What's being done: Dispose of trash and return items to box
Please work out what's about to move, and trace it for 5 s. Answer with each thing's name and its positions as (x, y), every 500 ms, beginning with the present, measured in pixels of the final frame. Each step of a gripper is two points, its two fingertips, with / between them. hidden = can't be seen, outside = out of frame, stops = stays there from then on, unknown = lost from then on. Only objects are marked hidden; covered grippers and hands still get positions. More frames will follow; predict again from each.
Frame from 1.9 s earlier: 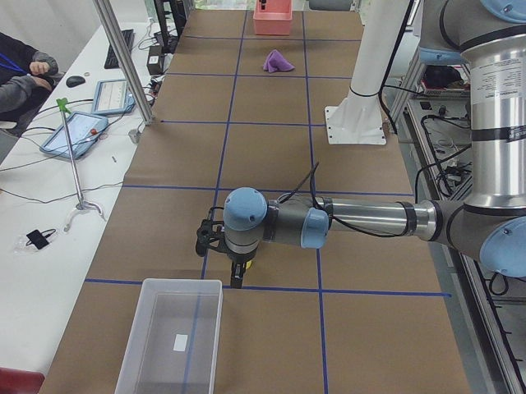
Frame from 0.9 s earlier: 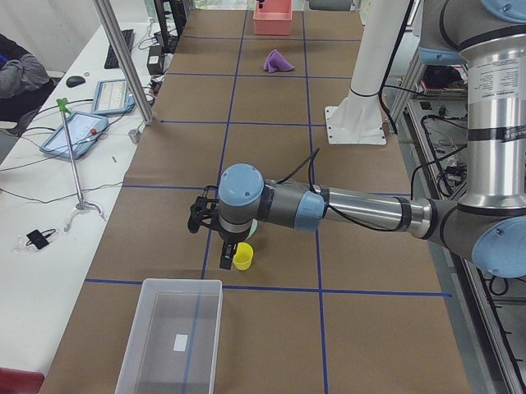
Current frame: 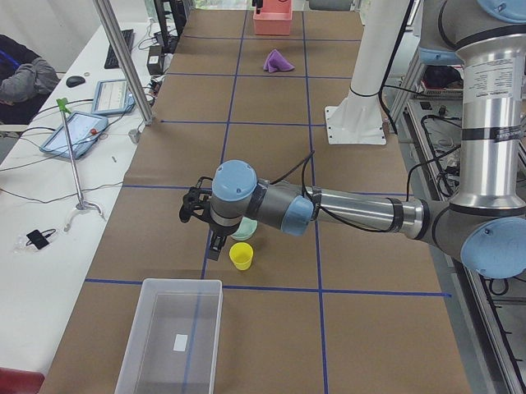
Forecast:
yellow cup: (242, 256) (242, 256) (242, 257) (242, 256) (241, 254) (237, 253) (227, 250) (218, 252) (205, 278) (193, 304) (190, 302)
left gripper: (212, 259)/(218, 250) (220, 267)/(224, 257) (228, 275)/(231, 264) (231, 274)/(233, 265) (232, 269)/(233, 263) (227, 266)/(228, 262) (214, 263)/(216, 260) (201, 265)/(203, 262) (185, 295)/(188, 291) (170, 325)/(172, 321) (165, 324)/(167, 320)

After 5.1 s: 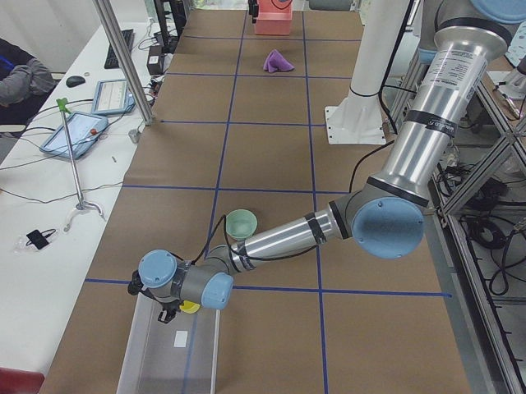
pale green bowl: (241, 225) (241, 225) (241, 225) (241, 225) (241, 225) hidden hidden (215, 205) (192, 263) (178, 313) (180, 341)
left gripper: (164, 323)/(166, 318) (173, 278)/(176, 273) (182, 233)/(185, 227) (197, 228)/(201, 221) (215, 240)/(219, 232) (216, 234)/(219, 228) (216, 227)/(219, 224) (195, 229)/(198, 225) (163, 295)/(166, 291) (147, 350)/(150, 346) (153, 377)/(156, 372)

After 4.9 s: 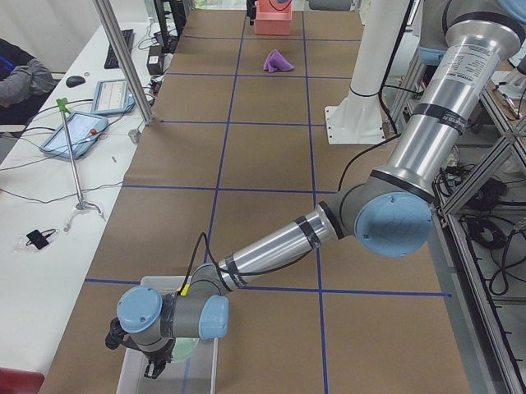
purple cloth: (278, 62) (278, 62) (278, 62) (278, 62) (278, 62) (278, 62) (278, 62) (277, 61) (276, 59) (272, 35) (272, 12)
left gripper: (151, 378)/(154, 373) (158, 374)/(161, 370) (164, 357)/(167, 352) (164, 306)/(167, 300) (164, 255)/(167, 247) (164, 224)/(168, 216) (166, 222)/(169, 214) (166, 222)/(170, 214) (167, 222)/(170, 214) (169, 224)/(172, 216) (171, 226)/(173, 218)
right gripper: (251, 25)/(251, 23) (251, 25)/(251, 23) (252, 27)/(252, 25) (254, 34)/(254, 31) (255, 41)/(256, 38) (263, 47)/(263, 43) (273, 49)/(273, 46) (274, 48)/(274, 46) (274, 48)/(274, 46) (272, 22)/(272, 20) outside

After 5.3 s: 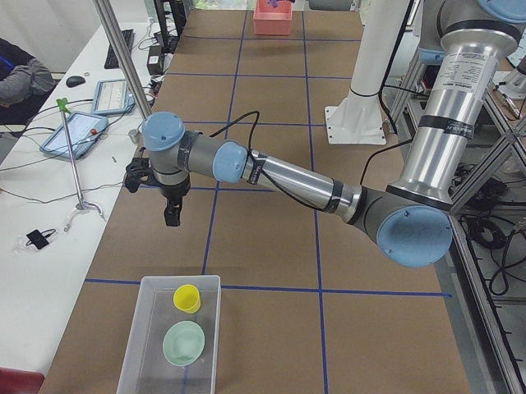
left gripper: (172, 226)/(174, 218) (173, 225)/(175, 217) (173, 225)/(176, 217) (174, 225)/(176, 217) (179, 230)/(182, 221) (196, 243)/(198, 234) (211, 256)/(214, 247) (223, 269)/(226, 259) (236, 282)/(238, 271) (244, 290)/(246, 280) (246, 293)/(249, 282)

